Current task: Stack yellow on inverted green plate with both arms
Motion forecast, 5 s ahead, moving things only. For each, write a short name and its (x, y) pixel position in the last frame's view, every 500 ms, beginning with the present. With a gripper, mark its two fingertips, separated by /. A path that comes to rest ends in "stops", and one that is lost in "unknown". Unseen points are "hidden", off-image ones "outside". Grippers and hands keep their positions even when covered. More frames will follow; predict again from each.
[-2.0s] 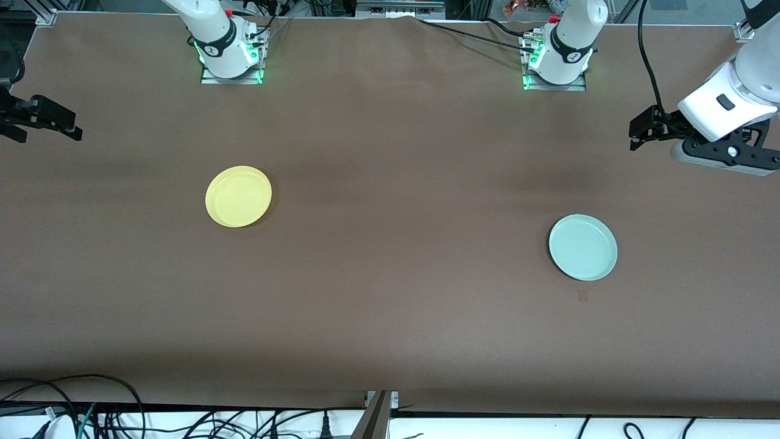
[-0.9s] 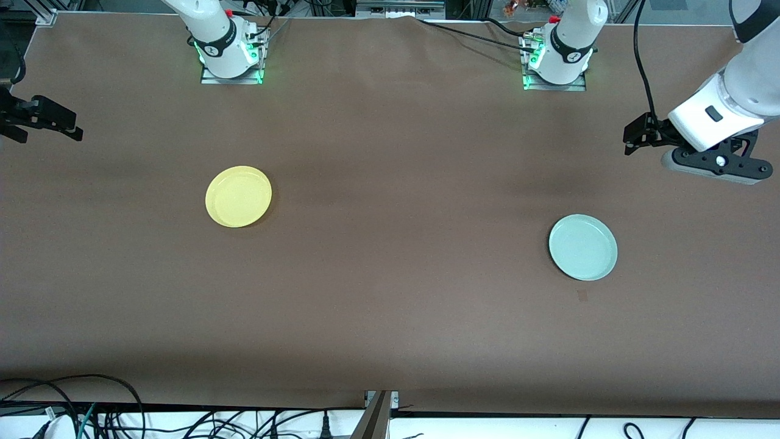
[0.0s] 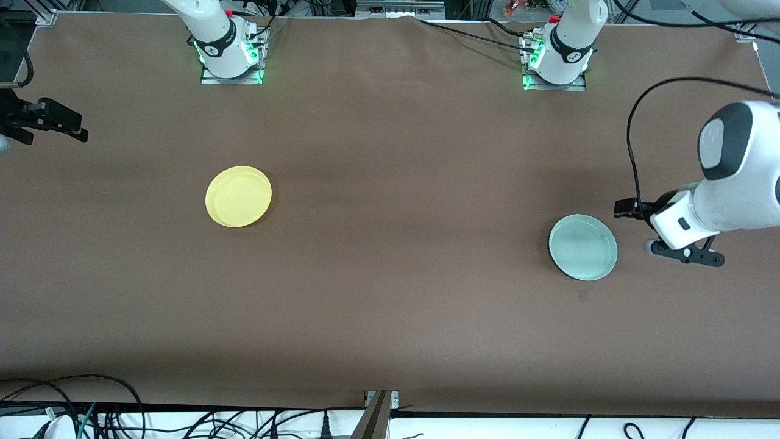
pale green plate: (583, 246) (583, 246) (583, 246) (583, 246) (579, 248) (571, 248) (534, 234) (499, 220) (481, 214) (474, 209) (436, 203)
robot's left gripper: (617, 212)/(658, 221) (630, 245)/(661, 261) (608, 257)/(634, 277) (603, 264)/(616, 274) (611, 273)/(612, 274) (604, 270)/(605, 271) (543, 239)/(544, 240) (516, 227)/(517, 227) (488, 211)/(488, 211) (477, 204)/(479, 204) (418, 199)/(438, 202)
robot's right gripper: (33, 139)/(83, 137) (52, 154)/(99, 152) (54, 157)/(101, 154) (54, 155)/(101, 154) (54, 156)/(101, 154) (52, 154)/(99, 152) (54, 154)/(101, 152) (68, 171)/(114, 169) (88, 187)/(131, 185) (130, 205)/(167, 203) (165, 202)/(197, 201)

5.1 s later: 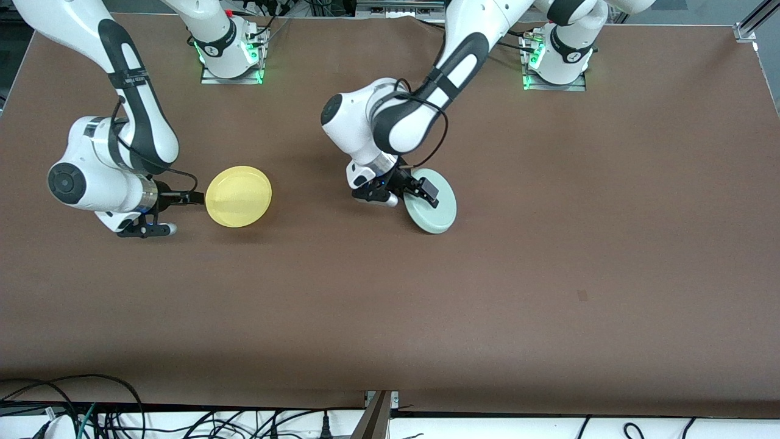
yellow plate: (238, 196) (238, 196) (238, 196) (238, 196) (246, 203) (296, 216) (383, 217) (431, 212) stops
robot's left gripper: (410, 201)/(435, 204) (389, 228)/(422, 233) (420, 250)/(458, 249) (535, 262)/(580, 257) (612, 219)/(662, 214) (646, 184)/(696, 181) (631, 165)/(680, 163) (635, 157)/(684, 156) stops
robot's right gripper: (169, 202)/(201, 201) (187, 196)/(215, 195) (195, 195)/(216, 194) (203, 195)/(214, 195) (210, 198)/(212, 198) (252, 215)/(253, 215) (362, 207)/(363, 207) (405, 198)/(406, 198) (404, 200)/(408, 201) (389, 199)/(414, 207) (303, 197)/(335, 212)

